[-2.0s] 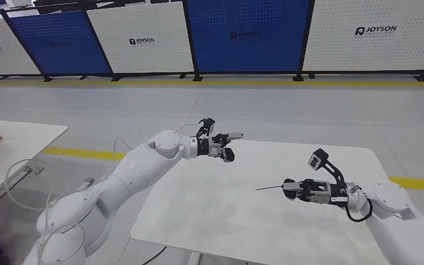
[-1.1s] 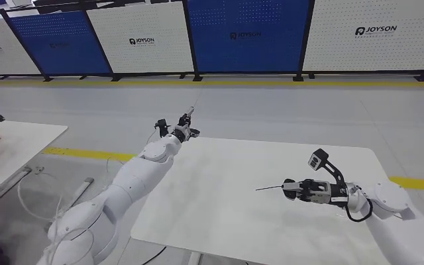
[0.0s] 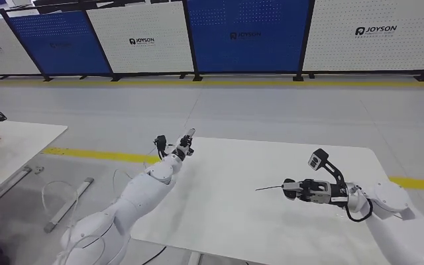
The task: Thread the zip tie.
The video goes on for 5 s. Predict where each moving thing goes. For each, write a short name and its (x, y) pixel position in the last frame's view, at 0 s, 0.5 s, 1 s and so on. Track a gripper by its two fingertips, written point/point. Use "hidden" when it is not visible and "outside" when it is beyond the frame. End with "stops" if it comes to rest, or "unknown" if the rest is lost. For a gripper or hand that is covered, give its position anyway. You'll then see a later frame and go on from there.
black zip tie: (272, 187) (272, 187) (272, 187) (272, 187) (272, 187) (263, 181) (254, 175) (248, 174) stops
robot's left gripper: (189, 148)/(195, 128) (192, 152)/(193, 131) (207, 168)/(208, 150) (212, 172)/(212, 155) (230, 189)/(235, 176) (238, 188)/(241, 173) (244, 190)/(247, 174) (246, 181)/(246, 164) (247, 175)/(244, 160) (249, 178)/(246, 163) (250, 170)/(250, 168)
robot's right gripper: (281, 186)/(281, 187) (281, 186)/(281, 187) (281, 186)/(281, 187) (281, 186)/(281, 187) (281, 186)/(281, 187) (270, 173)/(270, 173) (263, 174)/(263, 174) (256, 173)/(256, 173) stops

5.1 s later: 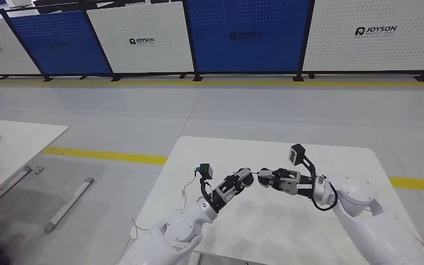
robot's left gripper: (250, 171)/(250, 168) (251, 170)/(251, 170) (252, 171)/(252, 171) (254, 178)/(254, 178) stops
robot's right gripper: (256, 173)/(256, 173) (256, 173)/(256, 173) (260, 173)/(260, 174) (293, 160)/(278, 184) (292, 161)/(280, 186) (301, 168)/(307, 195) (308, 165)/(318, 190) (317, 169)/(343, 190) (316, 175)/(347, 192) (317, 178)/(350, 195) (322, 191)/(358, 195)

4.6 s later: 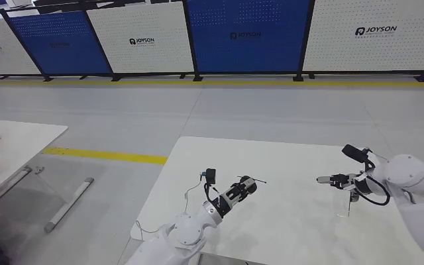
robot's right gripper: (317, 179)/(350, 195) (322, 191)/(358, 195) (325, 191)/(365, 199) (329, 192)/(367, 201) (339, 198)/(360, 203) (343, 201)/(357, 205) (344, 203)/(355, 206) (342, 202)/(356, 206) (346, 203)/(350, 204) (349, 201)/(349, 201) (348, 200)/(348, 200)

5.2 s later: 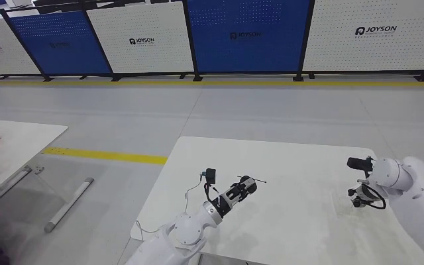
robot's right gripper: (351, 201)/(351, 201) (357, 204)/(357, 204) (359, 198)/(360, 198) (355, 199)/(356, 199) (351, 200)/(351, 200) (345, 199)/(357, 201) (343, 199)/(356, 202) (340, 199)/(356, 202) (345, 202)/(352, 203) (348, 199)/(348, 199) (347, 196)/(348, 196)

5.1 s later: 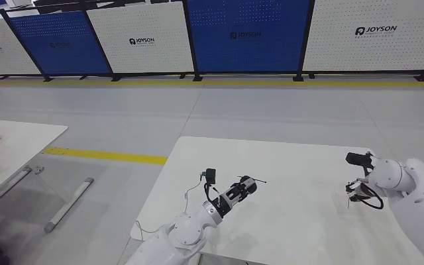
black zip tie: (349, 195) (356, 197) (352, 184) (354, 181) (356, 178) (358, 176) (368, 191) (359, 192) (353, 188) (352, 190) (350, 191)
robot's right gripper: (348, 195)/(348, 195) (354, 196)/(354, 196) (351, 180)/(351, 180) (353, 172)/(353, 172) (349, 174)/(350, 174) (357, 173)/(357, 173) (366, 190)/(367, 190) (360, 192)/(360, 193) (353, 189)/(353, 189) (354, 191)/(354, 191) (348, 191)/(348, 191)

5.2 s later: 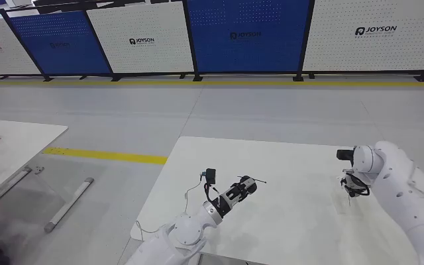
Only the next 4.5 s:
black zip tie: (349, 192) (350, 196) (353, 199) (354, 201) (354, 201) (354, 201) (354, 201) (355, 201) (356, 200) (352, 197)
robot's right gripper: (347, 192)/(347, 192) (346, 196)/(347, 197) (342, 198)/(356, 199) (344, 198)/(361, 200) (346, 200)/(359, 201) (347, 199)/(357, 200) (347, 198)/(359, 200) (349, 200)/(357, 200) (355, 199)/(355, 199) (350, 196)/(351, 196)

